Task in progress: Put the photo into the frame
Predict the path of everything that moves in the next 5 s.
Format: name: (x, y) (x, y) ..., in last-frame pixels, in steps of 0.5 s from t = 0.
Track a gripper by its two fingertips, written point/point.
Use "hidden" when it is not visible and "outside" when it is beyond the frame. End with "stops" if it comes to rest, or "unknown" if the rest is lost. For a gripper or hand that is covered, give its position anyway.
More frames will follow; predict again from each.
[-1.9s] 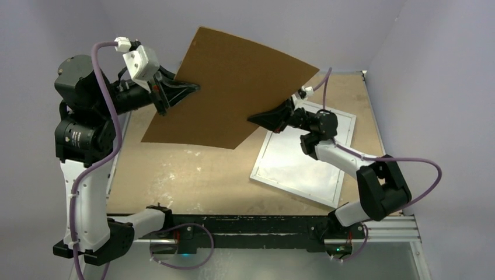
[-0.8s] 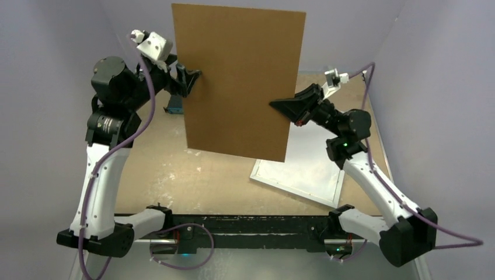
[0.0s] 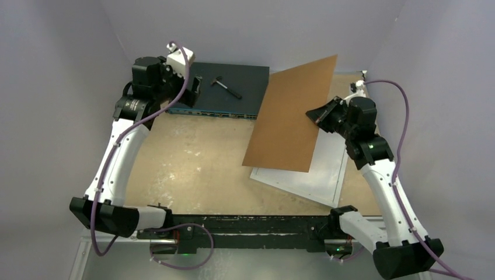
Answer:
brown backing board: (290, 118) (308, 127) (306, 127) (304, 131) (304, 133) stops
robot's left gripper: (177, 79)/(200, 91) (202, 98)/(217, 109) (208, 102)/(221, 113) stops
robot's right gripper: (308, 112)/(308, 112) (329, 119)/(329, 119) (326, 121)/(326, 121) (324, 125)/(324, 125) (325, 127)/(325, 127) (326, 130)/(326, 130) (326, 132)/(326, 132) stops

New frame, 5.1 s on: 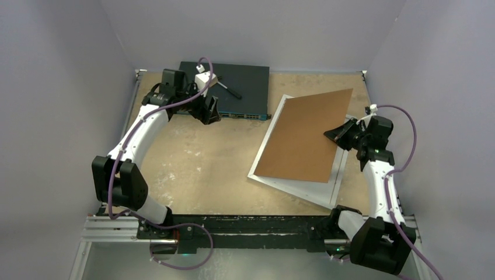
brown backing board: (304, 136) (304, 136) (303, 137) (303, 142) (303, 148) stops
robot's left gripper: (208, 107)/(220, 118) (208, 108)/(220, 119) (208, 108)/(220, 119) (208, 109)/(220, 119) (209, 108)/(220, 119) (210, 111)/(221, 122) (231, 132)/(239, 142) (247, 149)/(254, 159) stops
robot's right gripper: (325, 133)/(326, 133) (325, 133)/(326, 133) (325, 133)/(325, 134) (323, 135)/(336, 145) (331, 135)/(347, 148) (335, 133)/(349, 146) (329, 146)/(338, 155) (310, 156)/(312, 157) (292, 171)/(292, 171) (282, 188)/(282, 188) (286, 188)/(286, 188)

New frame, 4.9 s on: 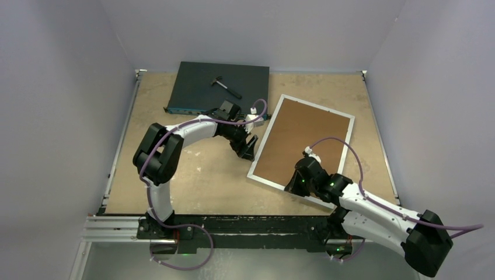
robot's left gripper: (248, 149)/(254, 159) (248, 150)/(254, 160) (247, 151)/(253, 160) (247, 151)/(253, 161) (246, 144)/(253, 157) (243, 147)/(250, 160) (237, 131)/(245, 143) (229, 129)/(238, 139) (235, 121)/(245, 129) (244, 132)/(253, 141) (254, 134)/(263, 144)
robot's right gripper: (286, 189)/(286, 189) (286, 187)/(286, 187) (287, 184)/(287, 184) (287, 182)/(287, 183) (300, 108)/(315, 117) (326, 88)/(339, 98) (336, 87)/(349, 98) (296, 88)/(310, 94) (299, 96)/(312, 101) (341, 89)/(355, 103) (337, 139)/(349, 154)

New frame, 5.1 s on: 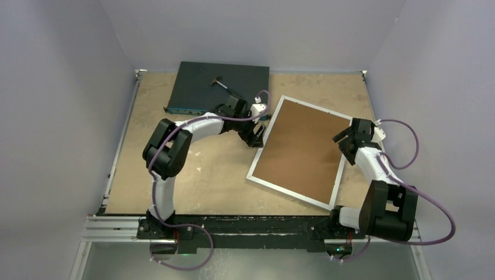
brown backing board: (302, 151) (301, 152) (294, 153) (285, 153) (281, 155) (277, 156) (265, 161) (255, 164) (248, 166) stops
white picture frame: (302, 151) (301, 152) (294, 153) (285, 154) (281, 155) (277, 156) (265, 161) (255, 164) (248, 167) stops
robot's left gripper: (255, 135)/(263, 145) (257, 138)/(265, 148) (258, 136)/(265, 147) (242, 124)/(250, 140) (210, 128)/(219, 143) (201, 152)/(210, 163) (200, 149)/(209, 160) (188, 147)/(198, 155) (181, 137)/(192, 144) (185, 147)/(192, 151) (188, 150)/(193, 153)
robot's right gripper: (338, 141)/(348, 156) (332, 157)/(340, 168) (319, 169)/(328, 177) (291, 177)/(304, 186) (308, 109)/(323, 120) (320, 113)/(332, 124) (311, 129)/(322, 140) (290, 157)/(301, 168) (295, 122)/(304, 128) (290, 130)/(295, 134) (288, 132)/(293, 135)

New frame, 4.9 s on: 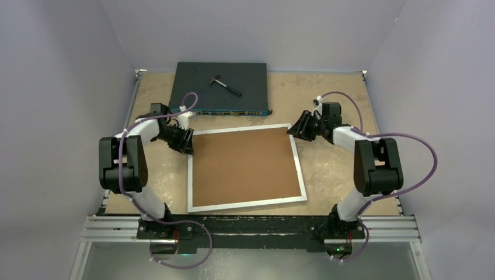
robot's right gripper: (288, 132)/(293, 135) (287, 133)/(292, 136) (287, 135)/(291, 137) (287, 135)/(291, 137) (287, 136)/(290, 138) (286, 137)/(289, 139) (285, 138)/(288, 139) (281, 135)/(288, 138) (296, 145)/(305, 149) (298, 163)/(304, 167) (297, 167)/(302, 170)

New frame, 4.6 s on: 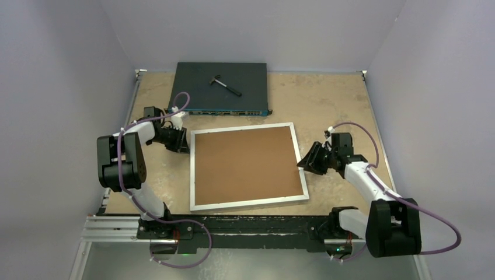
robot's left gripper: (188, 150)/(190, 151) (188, 150)/(190, 151) (188, 150)/(190, 151) (187, 150)/(190, 151) (187, 150)/(190, 151) (187, 150)/(190, 151) (188, 149)/(190, 150) (183, 147)/(189, 151) (182, 160)/(188, 164) (191, 153)/(196, 158) (199, 141)/(205, 145)
robot's right gripper: (298, 164)/(304, 168) (296, 167)/(301, 170) (295, 166)/(299, 169) (293, 166)/(297, 169) (291, 167)/(295, 169) (290, 168)/(295, 170) (279, 158)/(292, 161) (266, 109)/(281, 109) (266, 117)/(279, 116) (277, 127)/(288, 128) (281, 132)/(294, 133)

